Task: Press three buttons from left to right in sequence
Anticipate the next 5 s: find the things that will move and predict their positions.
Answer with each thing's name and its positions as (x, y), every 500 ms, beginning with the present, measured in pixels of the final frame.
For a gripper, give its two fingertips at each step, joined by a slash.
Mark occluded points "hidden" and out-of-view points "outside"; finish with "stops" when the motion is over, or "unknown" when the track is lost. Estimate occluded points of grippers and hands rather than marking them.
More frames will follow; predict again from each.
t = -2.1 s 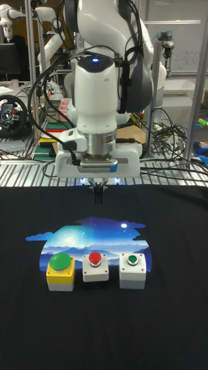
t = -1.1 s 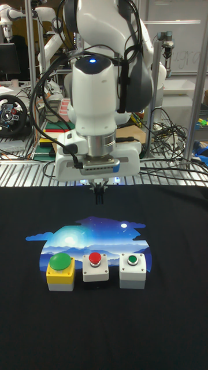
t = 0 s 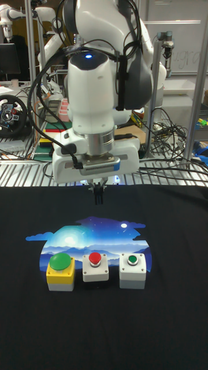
robot gripper: (97, 204)/(101, 204) (94, 205)/(99, 205) (88, 210)/(92, 210) (77, 218)/(82, 218) (66, 227)/(71, 226) (62, 232)/(67, 232) (62, 236)/(67, 236) (62, 240)/(67, 240) (60, 239)/(64, 239) (57, 238)/(62, 238) (55, 238)/(60, 237)

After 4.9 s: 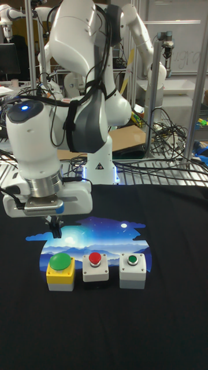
robot gripper: (55, 238)/(60, 237) (55, 238)/(59, 237) (57, 238)/(61, 238) (59, 240)/(63, 240) (58, 244)/(63, 245) (58, 249)/(62, 250) (58, 254)/(62, 254) (58, 257)/(62, 258) (58, 261)/(62, 261) (58, 262)/(62, 262) (57, 263)/(61, 263)

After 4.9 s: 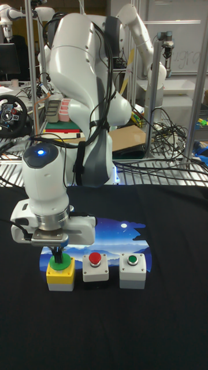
robot gripper: (57, 262)/(61, 263) (57, 263)/(61, 264) (57, 264)/(61, 265) (56, 265)/(61, 265) (56, 266)/(60, 266) (58, 259)/(62, 259) (59, 252)/(64, 252) (69, 251)/(73, 251) (80, 250)/(84, 250) (85, 251)/(89, 251) (88, 253)/(92, 253)

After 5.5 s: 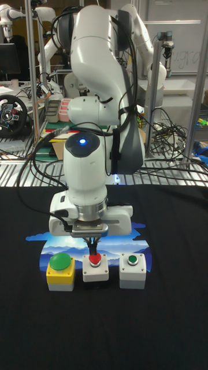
robot gripper: (91, 255)/(95, 255) (92, 256)/(96, 256) (92, 256)/(96, 256) (92, 257)/(96, 257) (92, 257)/(96, 257) (92, 258)/(96, 258) (93, 260)/(96, 260) (93, 259)/(97, 259) (93, 256)/(97, 256) (96, 246)/(100, 246) (99, 243)/(106, 244)

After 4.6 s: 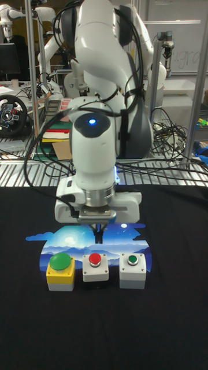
robot gripper: (97, 243)/(101, 243) (99, 244)/(107, 244) (103, 244)/(115, 245) (106, 245)/(122, 245) (109, 245)/(130, 246) (112, 245)/(137, 247) (115, 246)/(145, 248) (119, 246)/(152, 249) (127, 247)/(162, 250) (130, 249)/(165, 252) (132, 251)/(167, 254)

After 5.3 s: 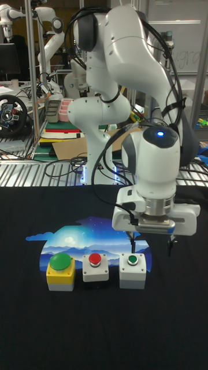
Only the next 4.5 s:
robot gripper: (133, 253)/(168, 256) (134, 254)/(169, 258) (134, 256)/(169, 260) (134, 258)/(169, 261) (134, 258)/(168, 262) (133, 259)/(168, 262) (133, 260)/(167, 263) (133, 260)/(167, 264) (133, 261)/(167, 265) (132, 262)/(166, 266)

